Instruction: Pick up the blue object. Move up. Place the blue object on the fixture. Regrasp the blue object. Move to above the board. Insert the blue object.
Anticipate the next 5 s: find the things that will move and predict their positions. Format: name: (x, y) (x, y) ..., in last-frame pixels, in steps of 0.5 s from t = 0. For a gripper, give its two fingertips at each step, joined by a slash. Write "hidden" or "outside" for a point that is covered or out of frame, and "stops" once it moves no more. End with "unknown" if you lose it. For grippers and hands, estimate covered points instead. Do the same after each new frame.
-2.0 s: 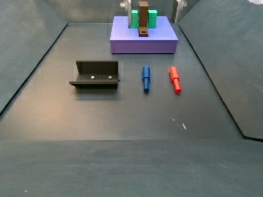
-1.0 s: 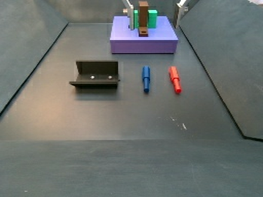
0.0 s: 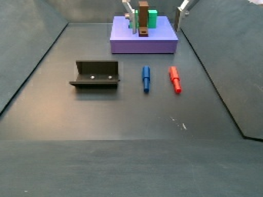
gripper: (134, 31)/(173, 29) (135, 33)/(174, 32) (135, 36)/(174, 34) (136, 38)/(175, 36) (132, 41)/(168, 40) (124, 53)/(154, 53) (126, 64)/(154, 65) (128, 66)/(155, 67) (130, 69)/(157, 69) (131, 71)/(157, 72) (139, 72)/(150, 72)

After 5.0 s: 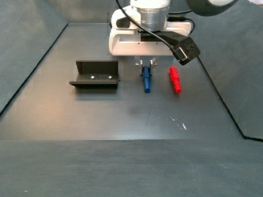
blue peg: (147, 79) (147, 79) (146, 78) (145, 76) (145, 61) (130, 44) (118, 31) (113, 31) (111, 37) (107, 44) (102, 52)
gripper: (139, 72)/(150, 72) (140, 73)/(152, 73) (138, 71)/(150, 72) (137, 70)/(149, 70) (136, 55)/(149, 55) (123, 39)/(137, 40) (112, 18)/(126, 19) (104, 19)/(118, 21) (106, 26)/(120, 28) (102, 33)/(116, 35) (97, 42)/(110, 45)

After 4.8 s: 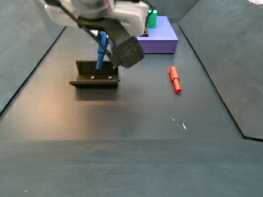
blue peg: (102, 50) (103, 54) (104, 58) (101, 61) (102, 65) (100, 65) (98, 65) (96, 64) stops
gripper: (97, 39)/(110, 41) (98, 45)/(111, 47) (99, 48)/(112, 49) (95, 49)/(108, 51) (88, 50)/(111, 52) (85, 49)/(113, 51) (79, 47)/(108, 50) (73, 46)/(102, 49) (69, 43)/(99, 46) (65, 38)/(95, 39) (63, 33)/(94, 32)

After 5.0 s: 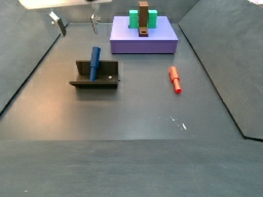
gripper: (63, 33)/(94, 32) (60, 35)/(92, 33) (63, 35)/(97, 35) (68, 39)/(101, 38) (71, 42)/(103, 43) (72, 46)/(103, 48) (74, 49)/(105, 52) (75, 56)/(105, 59) (76, 55)/(105, 59) (77, 55)/(106, 59) (79, 58)/(108, 61)

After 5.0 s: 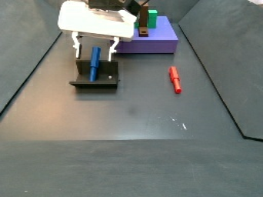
blue peg: (95, 63) (95, 63) (94, 62) (93, 61) (84, 27) (76, 0) hidden hidden hidden hidden hidden
gripper: (79, 58)/(108, 61) (88, 58)/(101, 60) (87, 57)/(100, 58) (87, 55)/(100, 57) (81, 24)/(96, 27) outside outside outside outside outside outside

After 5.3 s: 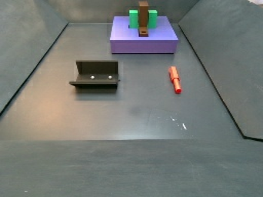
blue peg: hidden (142, 4) (142, 7) (143, 9) (142, 11) stops
gripper: outside outside outside (137, 2)/(146, 2) (135, 8)/(144, 7) stops

